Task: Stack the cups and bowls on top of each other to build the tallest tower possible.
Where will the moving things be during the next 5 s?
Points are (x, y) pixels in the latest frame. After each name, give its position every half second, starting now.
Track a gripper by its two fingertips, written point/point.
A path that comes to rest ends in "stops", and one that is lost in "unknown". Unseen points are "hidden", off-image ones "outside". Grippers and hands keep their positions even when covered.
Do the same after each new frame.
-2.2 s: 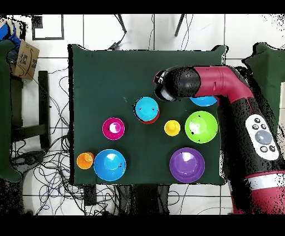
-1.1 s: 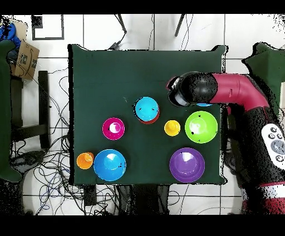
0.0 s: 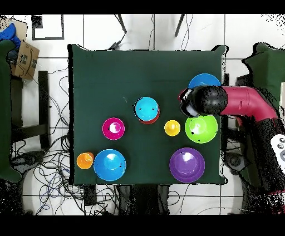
gripper: (184, 98)/(191, 104) (182, 99)/(189, 105) (180, 101)/(187, 106) (182, 102)/(189, 107) (184, 103)/(191, 108) (184, 105)/(191, 109) (186, 108)/(186, 108) (185, 109)/(185, 109) (183, 110)/(185, 112) (180, 110)/(187, 114) (176, 112)/(183, 116)

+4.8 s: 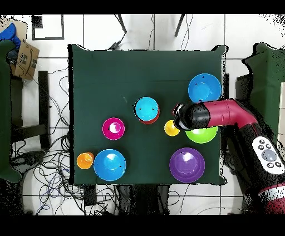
green bowl: (202, 127) (202, 128) (204, 130) (208, 130) (216, 126) (219, 125) stops
gripper: (179, 110)/(187, 114) (176, 113)/(183, 117) (177, 120)/(185, 124) (181, 126)/(189, 130) (184, 130)/(191, 133) (185, 129)/(193, 133) (190, 127)/(197, 132) (192, 128)/(199, 132) (189, 130)/(197, 133) (184, 133)/(192, 135) (180, 129)/(189, 131)

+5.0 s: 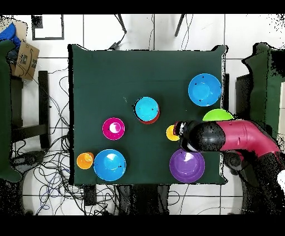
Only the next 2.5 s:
gripper: (180, 127)/(189, 129) (175, 118)/(185, 120) (164, 117)/(172, 118) (164, 117)/(173, 118) (169, 118)/(178, 119) (174, 117)/(183, 119)

